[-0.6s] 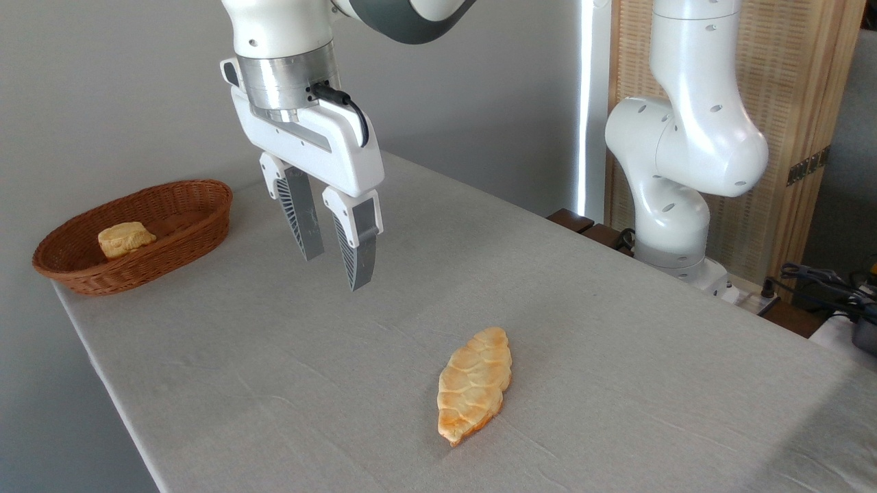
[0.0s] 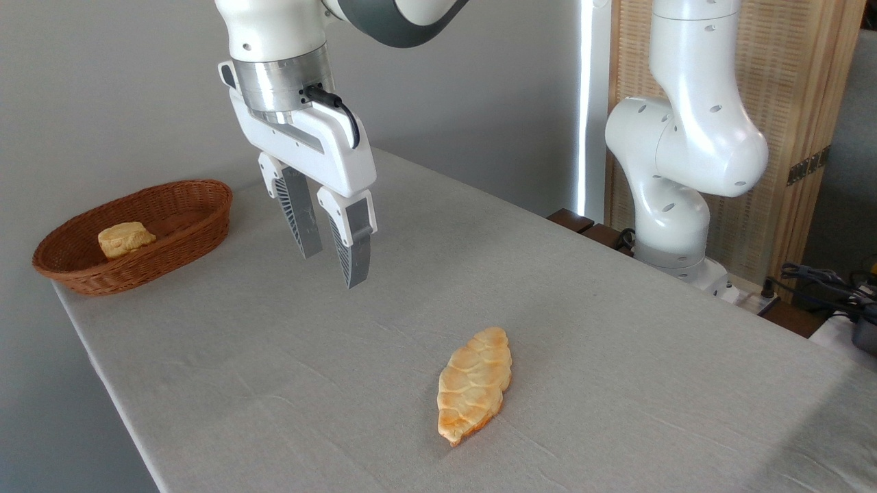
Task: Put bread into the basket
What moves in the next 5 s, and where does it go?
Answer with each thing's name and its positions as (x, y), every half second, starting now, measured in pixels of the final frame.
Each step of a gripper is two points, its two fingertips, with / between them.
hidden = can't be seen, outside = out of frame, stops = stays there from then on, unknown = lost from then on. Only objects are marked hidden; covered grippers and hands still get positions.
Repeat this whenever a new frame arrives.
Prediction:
leaf-shaped golden bread: (474, 385) (474, 385) (474, 385) (472, 386) (471, 387) (470, 387) (469, 385) (471, 386) (430, 364) (358, 327) (196, 215)
robot gripper: (312, 255)/(356, 285) (358, 295)/(407, 324) (403, 336)/(458, 363) (415, 352)/(471, 379) (427, 369)/(484, 396) (440, 378)/(497, 404) (447, 379)/(502, 407) (446, 379)/(497, 405) (407, 355)/(446, 376) (343, 316)/(367, 333) (185, 210)/(204, 225)

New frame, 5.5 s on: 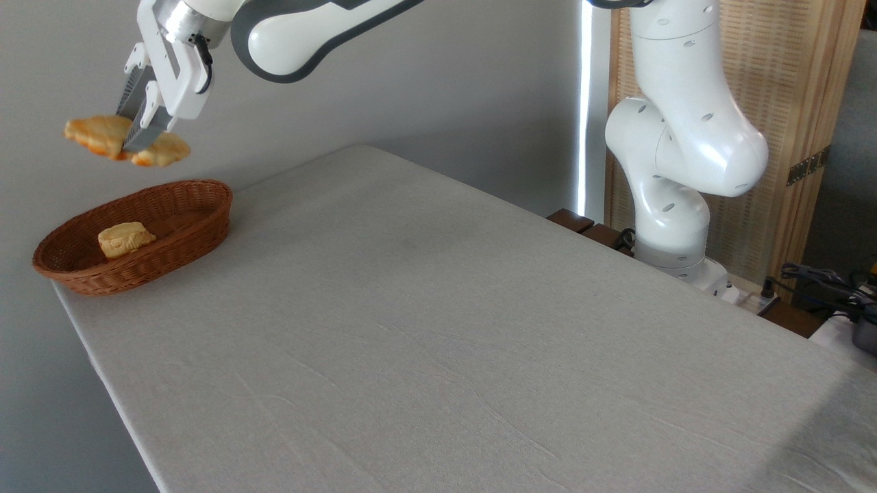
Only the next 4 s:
leaf-shaped golden bread: (126, 141) (141, 163) (155, 184) (163, 196) (161, 207) (155, 234) stops
robot gripper: (115, 136)/(130, 151) (132, 158)/(142, 171) (147, 178)/(154, 191) (157, 188)/(161, 204) (158, 184)/(161, 211) (164, 182)/(167, 213) (211, 198)/(228, 224) (258, 213)/(289, 236) (286, 222)/(326, 242)

